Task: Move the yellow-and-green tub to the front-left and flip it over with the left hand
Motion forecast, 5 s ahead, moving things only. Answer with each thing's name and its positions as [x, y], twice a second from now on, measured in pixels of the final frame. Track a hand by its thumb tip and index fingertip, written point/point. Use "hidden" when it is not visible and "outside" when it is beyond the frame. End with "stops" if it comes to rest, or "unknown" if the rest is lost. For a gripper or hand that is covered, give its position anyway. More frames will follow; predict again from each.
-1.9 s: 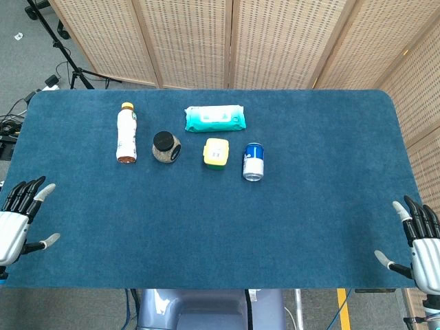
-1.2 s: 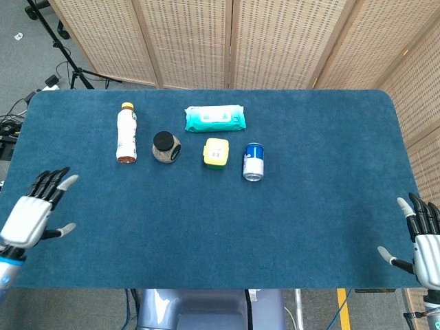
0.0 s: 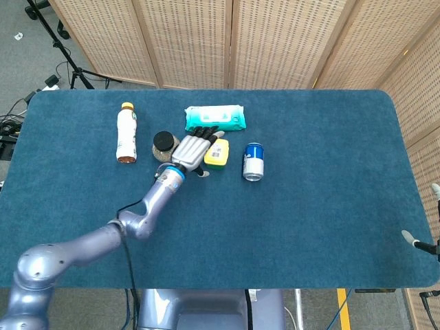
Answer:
yellow-and-green tub: [216, 154] [216, 154] [216, 154] [215, 152] [174, 176] [120, 230] [103, 232] [114, 220] [117, 213] stops
left robot hand: [208, 174]/[224, 133] [219, 175]/[232, 135] [220, 170]/[228, 136] [217, 167]/[229, 134] [167, 192]/[193, 162] [108, 245]/[141, 222] [88, 244]/[125, 229] [102, 230]/[135, 220] [103, 224]/[138, 207] [101, 217]/[126, 185] [119, 218]/[129, 172]
right robot hand: [403, 231]/[433, 184] [410, 230]/[439, 184] [410, 230]/[439, 184] [406, 231]/[437, 184] [400, 232]/[427, 185] [398, 231]/[424, 185] [397, 231]/[424, 185] [396, 232]/[422, 186] [394, 232]/[419, 186] [390, 234]/[413, 187] [389, 234]/[412, 188]

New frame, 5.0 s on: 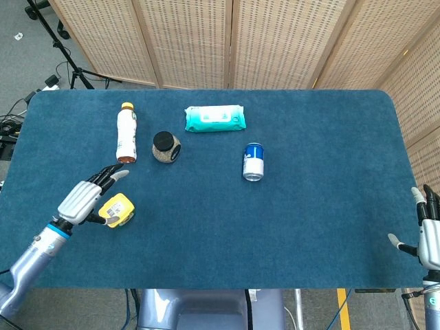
yellow-and-green tub: [117, 211] [118, 211] [118, 211] [119, 211] [120, 211] [135, 210] [139, 218] [131, 225] stops
left robot hand: [119, 218]/[129, 172] [129, 214]/[128, 167] [132, 214]/[124, 171] [135, 214]/[124, 172] [137, 211]/[129, 177] [150, 212]/[147, 183] [152, 222]/[152, 194] [131, 229]/[138, 190] [122, 237]/[132, 193] [127, 242]/[136, 201] [134, 240]/[140, 212]

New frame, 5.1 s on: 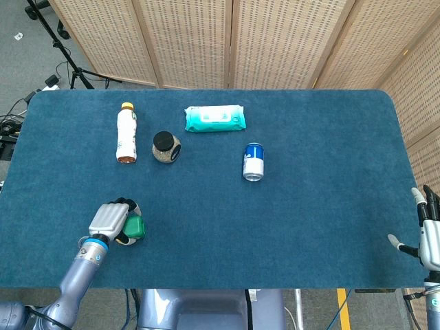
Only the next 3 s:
yellow-and-green tub: [129, 227] [129, 223] [143, 211] [140, 211] [143, 218] [142, 221] [137, 223]
left robot hand: [135, 240]/[140, 214] [138, 234]/[137, 210] [151, 222]/[150, 197] [141, 222]/[142, 196] [141, 227]/[144, 202] [142, 230]/[143, 197] [141, 234]/[140, 186]

